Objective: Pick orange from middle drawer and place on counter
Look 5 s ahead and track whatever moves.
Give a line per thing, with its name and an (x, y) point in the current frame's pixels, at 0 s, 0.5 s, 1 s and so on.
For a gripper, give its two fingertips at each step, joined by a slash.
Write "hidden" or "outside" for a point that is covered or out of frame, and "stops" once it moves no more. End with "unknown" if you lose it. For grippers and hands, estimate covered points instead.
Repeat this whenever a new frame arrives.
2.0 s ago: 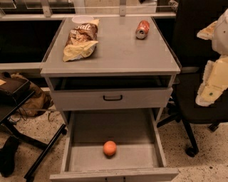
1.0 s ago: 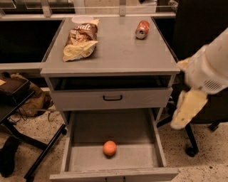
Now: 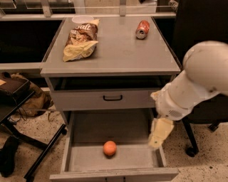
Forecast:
robot gripper: (152, 146)/(151, 95) (139, 154)/(143, 109) (134, 156)/(140, 113) (128, 159)/(134, 118) (117, 165)/(124, 128) (111, 162)/(119, 126) (107, 160)/(116, 125) (105, 160)/(115, 127) (103, 160)/(115, 129) (103, 162)/(115, 131) (102, 163)/(114, 133)

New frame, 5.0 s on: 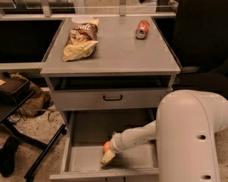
orange: (110, 148) (110, 148) (110, 148) (110, 142) (109, 136) (105, 122) (103, 121) (95, 102) (88, 86) (86, 74) (92, 60)
robot gripper: (102, 163)/(114, 133) (104, 158)/(111, 137) (104, 155)/(110, 138) (105, 150)/(110, 134) (103, 145)/(109, 128) (98, 132)/(105, 113) (96, 130)/(103, 111) (87, 113)/(95, 92) (80, 98)/(88, 76) (79, 86)/(87, 63) (84, 72)/(92, 49)

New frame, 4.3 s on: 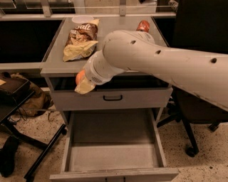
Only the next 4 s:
orange: (84, 78) (90, 64) (95, 51) (101, 44) (110, 50) (115, 54) stops
robot gripper: (77, 91)/(85, 68) (82, 77)/(90, 54) (88, 63)/(95, 40) (94, 55)/(102, 34) (103, 59)/(110, 41) (108, 61)/(116, 45) stops

